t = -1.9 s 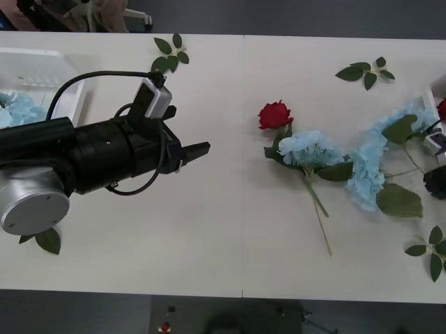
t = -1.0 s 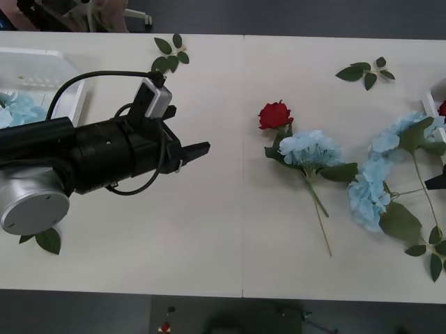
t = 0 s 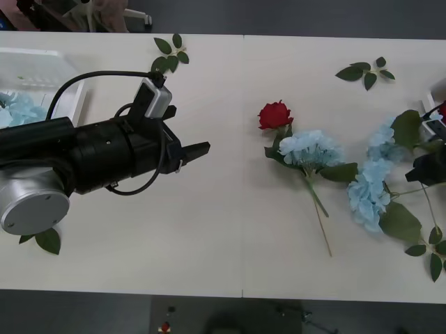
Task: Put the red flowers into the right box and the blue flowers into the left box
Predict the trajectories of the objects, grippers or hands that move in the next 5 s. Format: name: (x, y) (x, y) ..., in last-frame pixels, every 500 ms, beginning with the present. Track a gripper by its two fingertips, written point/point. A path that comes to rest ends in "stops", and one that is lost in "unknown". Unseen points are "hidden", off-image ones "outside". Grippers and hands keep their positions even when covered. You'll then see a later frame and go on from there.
blue hydrangea: (406, 143) (415, 118) (423, 94) (393, 49) (329, 21) (270, 29) (267, 26) (267, 26) (244, 31) (129, 51) (37, 72)
left gripper: (209, 147)/(176, 111) (209, 147)/(176, 111) (209, 147)/(176, 111) (209, 147)/(176, 111) (214, 156)/(182, 124) (239, 135)/(207, 122) (259, 123)/(229, 113) (267, 114)/(248, 108) (263, 113)/(258, 112) outside outside
right gripper: (406, 177)/(415, 164) (411, 154)/(416, 146) (416, 131)/(418, 127) (375, 69)/(378, 66) (299, 46)/(302, 43) (239, 69)/(243, 66) (237, 65)/(240, 63) (237, 65)/(240, 63) (241, 68)/(245, 65) (259, 81)/(268, 70) (272, 91)/(287, 75)

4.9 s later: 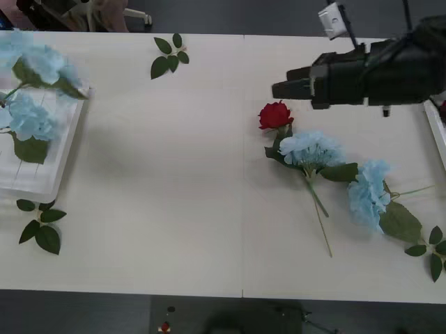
blue hydrangea: (36, 68) (39, 92) (43, 116) (43, 121) stops
blue hydrangea: (385, 200) (385, 200) (385, 200) (385, 200) (385, 200) (385, 200) (385, 200) (385, 190) (379, 184) (345, 160) (310, 80)
left gripper: outside outside outside (92, 100)/(79, 74) (166, 146)/(150, 105) (181, 158)/(164, 111) (184, 153)/(166, 106) stops
right gripper: (272, 91)/(287, 75) outside outside outside (421, 205)/(436, 189) (404, 206)/(416, 188) (391, 203)/(399, 187) (389, 193)/(393, 185) (384, 187)/(386, 184) (345, 170)/(347, 167) (298, 98)/(300, 95)

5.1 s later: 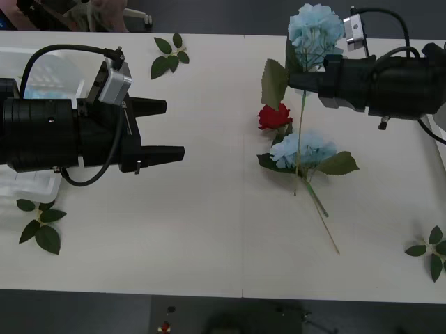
blue hydrangea: (303, 61) (279, 44) (266, 39) (265, 38) (265, 38) (264, 37) (264, 37) (232, 33) (138, 38) (26, 64) (9, 99)
left gripper: (184, 153)/(166, 106) (211, 147)/(194, 120) (244, 131)/(228, 113) (252, 132)/(242, 126) (240, 122)/(229, 111) (251, 122)/(242, 114) (268, 126)/(263, 123) (233, 121)/(229, 119) (204, 117)/(201, 114) outside outside
right gripper: (289, 81)/(291, 78) (263, 57)/(265, 60) (250, 47)/(252, 53) (249, 46)/(251, 52) (249, 46)/(252, 52) (249, 46)/(252, 52) (249, 46)/(252, 52) (245, 48)/(256, 61) (254, 77)/(271, 91) (285, 139)/(301, 140) (316, 190)/(331, 179)

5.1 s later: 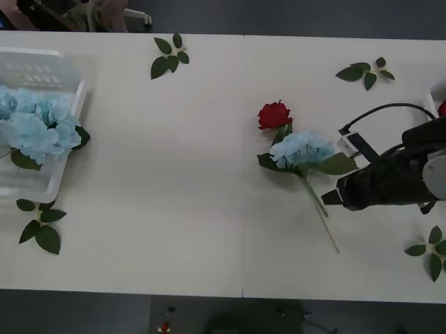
blue hydrangea: (307, 164) (307, 164) (305, 164) (299, 164) (290, 144) (283, 56) (241, 28) (225, 16) (225, 15) (204, 37) (40, 40)
left gripper: outside outside (151, 111)/(141, 88) (165, 130)/(156, 88) (158, 156)/(151, 105) (163, 154)/(155, 108) (206, 119)/(190, 92) (215, 102)/(203, 89) (208, 97)/(206, 94) (155, 94)/(153, 91) outside
right gripper: (322, 200)/(337, 186) (310, 202)/(323, 186) (301, 202)/(309, 181) (295, 199)/(304, 181) (291, 174)/(294, 169) (265, 96)/(268, 95) (215, 62)/(218, 64) (196, 47)/(200, 50) (197, 47)/(200, 50) (192, 44)/(213, 62) (256, 120)/(280, 131)

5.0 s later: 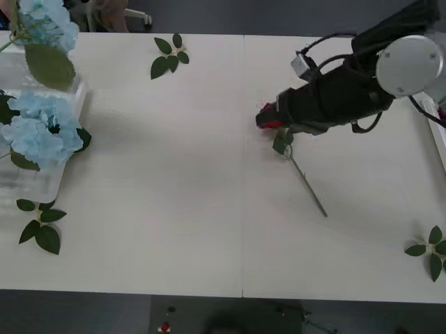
blue hydrangea: (40, 40) (24, 72) (33, 80) (36, 83) stops
red rose: (284, 138) (284, 138) (284, 138) (284, 138) (284, 138) (296, 131) (328, 113) hidden hidden hidden hidden
left gripper: outside outside (17, 52)/(14, 47) (94, 108)/(81, 83) (160, 167)/(143, 124) (180, 196)/(167, 145) stops
right gripper: (256, 120)/(280, 131) (275, 151)/(293, 138) (261, 139)/(287, 143) (264, 138)/(288, 137) (273, 139)/(287, 132) (288, 130)/(293, 126) (320, 113)/(325, 109) outside outside outside (379, 99)/(403, 86)

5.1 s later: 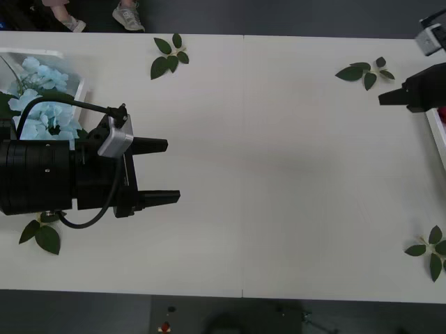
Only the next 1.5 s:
right gripper: (379, 99)/(403, 86) (304, 123)/(316, 93) (261, 152)/(266, 114) (249, 159)/(250, 118)

